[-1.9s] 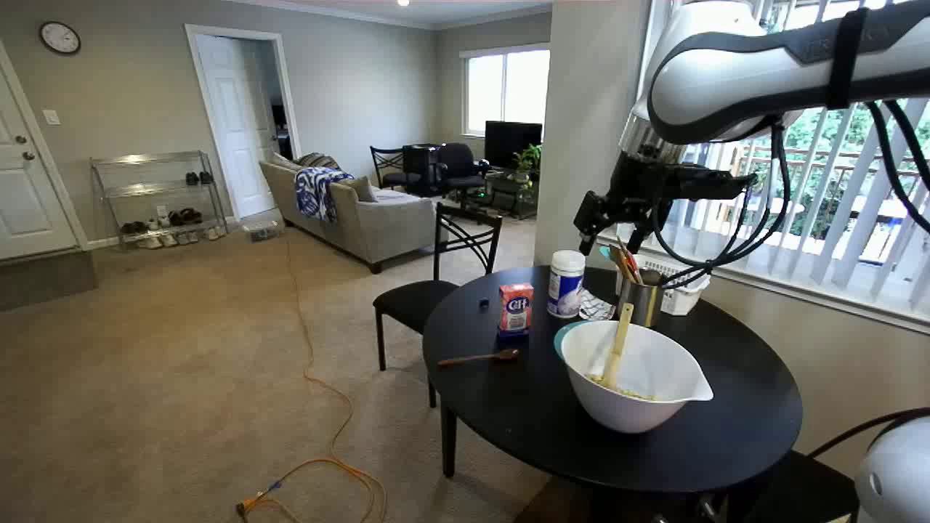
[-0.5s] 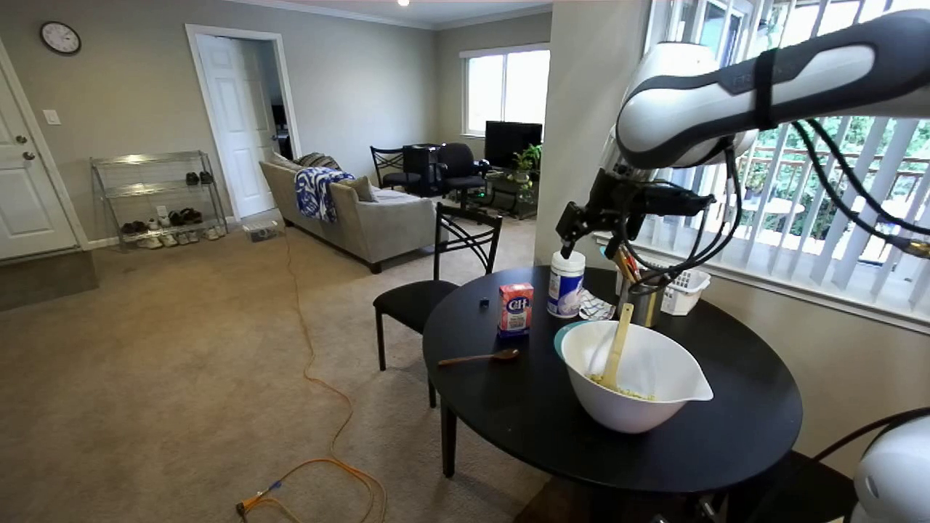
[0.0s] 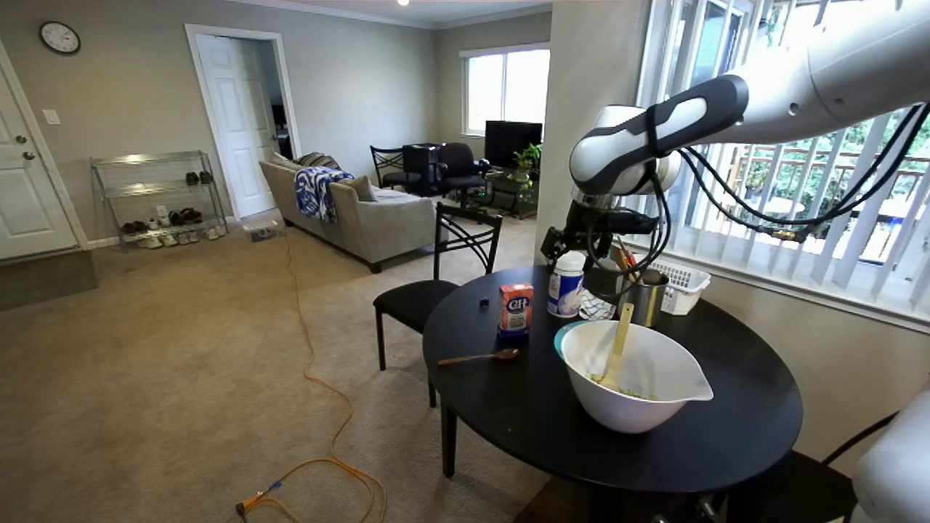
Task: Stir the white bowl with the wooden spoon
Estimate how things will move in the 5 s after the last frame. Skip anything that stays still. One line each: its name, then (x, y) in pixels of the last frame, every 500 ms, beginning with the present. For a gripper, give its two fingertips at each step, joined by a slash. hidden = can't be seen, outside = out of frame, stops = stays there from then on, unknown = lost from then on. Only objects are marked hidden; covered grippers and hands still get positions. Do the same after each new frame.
gripper: (584, 273)/(550, 273) (599, 278)/(564, 273) (600, 278)/(564, 273) (600, 280)/(565, 275) (601, 277)/(571, 278) (609, 286)/(590, 287) (616, 305)/(608, 301) (618, 305)/(612, 300) (620, 304)/(613, 299) (648, 303)/(641, 298) (635, 315)/(631, 309)

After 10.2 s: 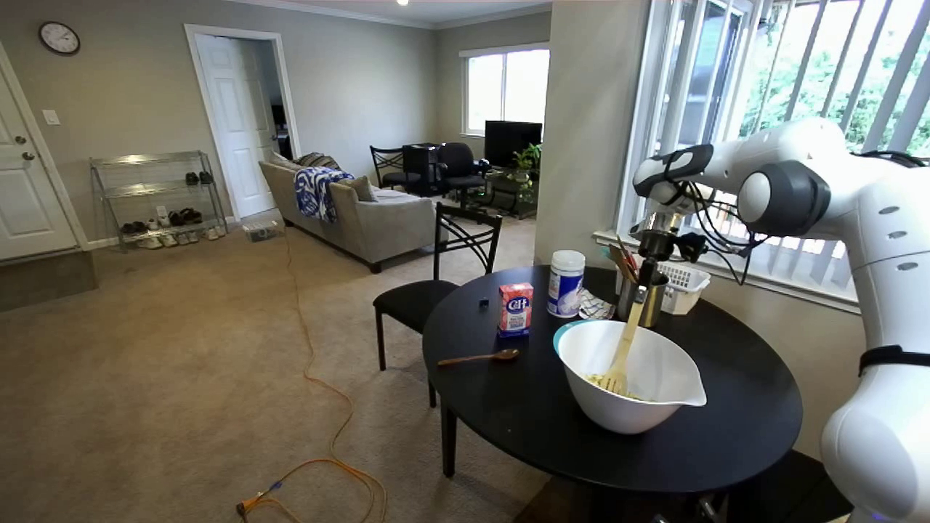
light wooden slotted spoon: (623, 344) (634, 327) (627, 317) (625, 313) (634, 321) (642, 329) (638, 328) (634, 336) (634, 340) stops
gripper: (639, 305)/(639, 304) (645, 272)/(645, 271) (629, 261)/(630, 262) (629, 263)/(630, 264) (639, 274)/(639, 275) (662, 284)/(662, 285) (654, 277)/(654, 279) (644, 290)/(645, 292) (642, 295)/(642, 297) stops

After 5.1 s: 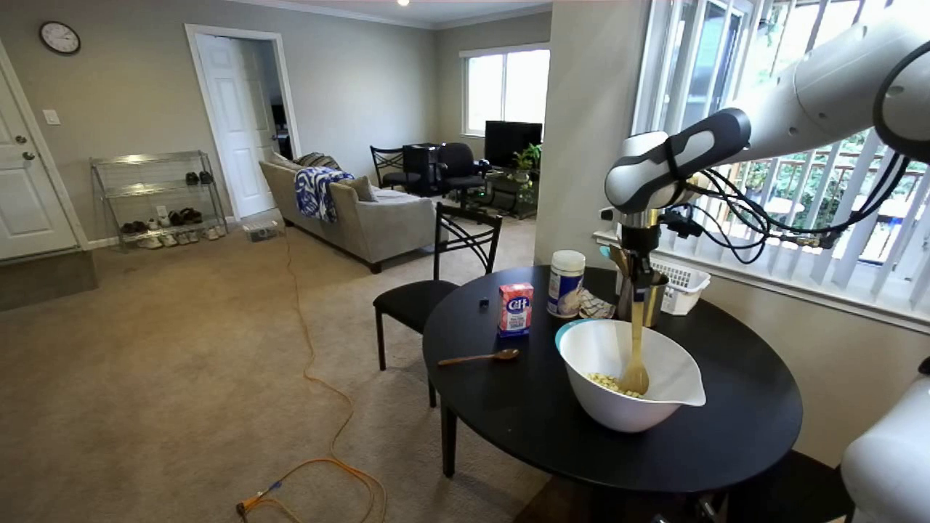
light wooden slotted spoon: (635, 344) (634, 350) (625, 353) (603, 349) (611, 350) (628, 356) (633, 360) (625, 361) (613, 360) (608, 358) (596, 353)
gripper: (638, 299)/(639, 301) (645, 311)/(647, 314) (625, 317)/(627, 319) (601, 309)/(602, 312) (617, 308)/(618, 311) (632, 315)/(635, 318) (633, 321)/(636, 323) (621, 325)/(625, 327) (609, 324)/(611, 326) (607, 322)/(607, 324) (599, 312)/(598, 314)

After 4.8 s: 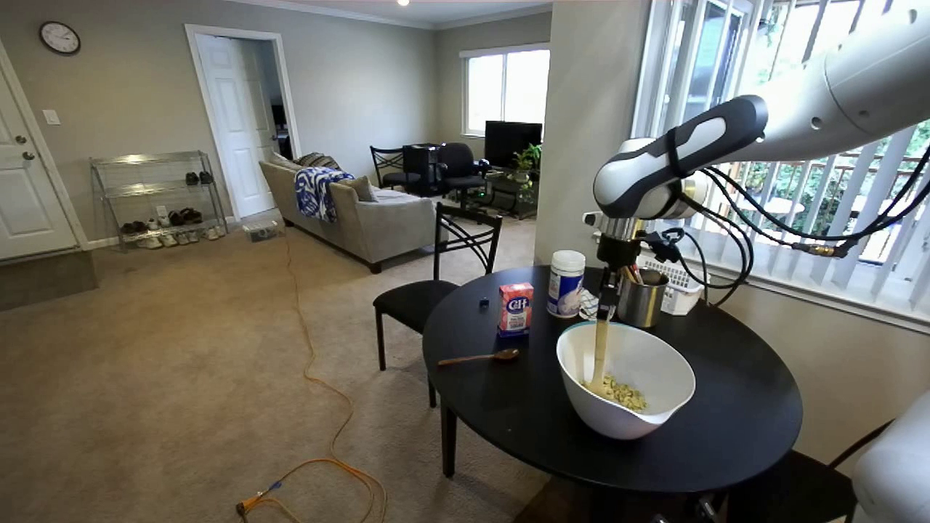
light wooden slotted spoon: (599, 354) (593, 350) (618, 344) (618, 352) (619, 359) (613, 358) (606, 355) (601, 351) (606, 351) (611, 350) (618, 354)
white mixing bowl: (625, 379) (620, 380) (620, 376) (620, 376) (620, 376) (620, 376) (620, 376) (620, 376) (615, 373) (611, 370) (609, 369)
gripper: (602, 317)/(602, 319) (600, 305)/(599, 308) (617, 303)/(617, 305) (625, 313)/(625, 316) (618, 320)/(619, 323) (612, 318)/(612, 320) (610, 311)/(609, 313) (606, 301)/(604, 303) (610, 298)/(608, 301) (613, 303)/(612, 305) (620, 308)/(620, 311)

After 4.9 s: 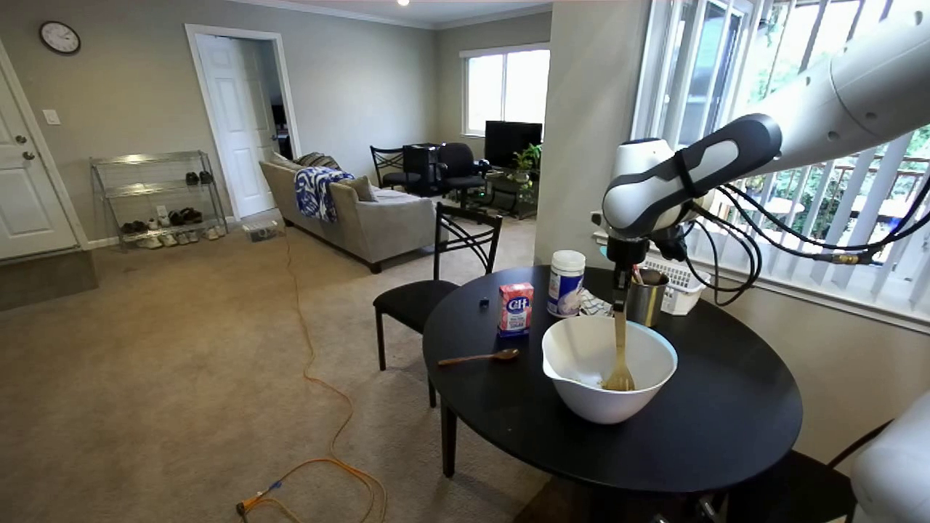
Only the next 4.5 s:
light wooden slotted spoon: (619, 353) (610, 358) (591, 352) (589, 343) (611, 345) (604, 348) (597, 352) (588, 346) (603, 346) (624, 353)
gripper: (619, 308)/(618, 311) (611, 316)/(611, 319) (598, 311)/(598, 313) (599, 297)/(599, 300) (617, 302)/(617, 305) (619, 311)/(619, 314) (602, 312)/(603, 315) (597, 303)/(597, 306) (614, 298)/(614, 301) (631, 310)/(631, 313)

